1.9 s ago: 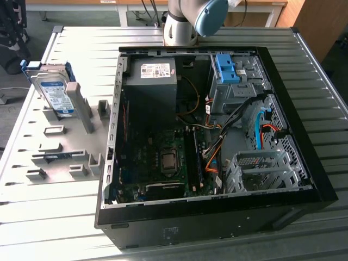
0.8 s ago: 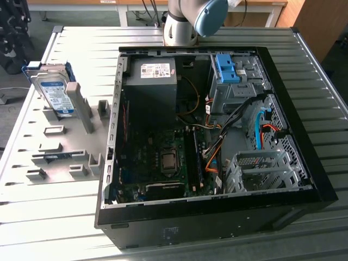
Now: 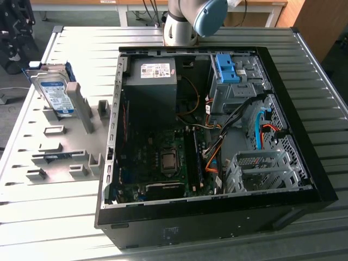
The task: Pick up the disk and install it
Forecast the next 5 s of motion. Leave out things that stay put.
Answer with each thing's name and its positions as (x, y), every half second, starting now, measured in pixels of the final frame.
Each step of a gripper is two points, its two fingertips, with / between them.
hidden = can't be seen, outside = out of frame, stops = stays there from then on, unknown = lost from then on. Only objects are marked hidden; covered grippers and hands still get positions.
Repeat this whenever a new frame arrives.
black robot gripper: (27, 68)/(35, 50) (28, 71)/(37, 53) (30, 75)/(38, 56) (32, 78)/(40, 60) (34, 82)/(42, 63) (36, 85)/(43, 66) (36, 85)/(43, 66) (37, 85)/(43, 66) (37, 85)/(44, 67) (38, 86)/(45, 68) (38, 88)/(46, 70)

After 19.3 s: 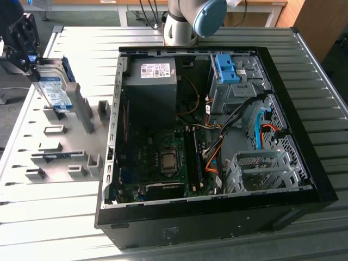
hard disk in blue caddy: (54, 84) (54, 83) (53, 83) (53, 82) (53, 82) (52, 81) (52, 79) (51, 78) stops
black robot gripper: (38, 82)/(41, 72) (37, 81)/(40, 71) (37, 80)/(40, 70) (36, 80)/(40, 70) (36, 79)/(39, 69) (36, 78)/(39, 68) (35, 77)/(38, 67) (34, 76)/(37, 66) stops

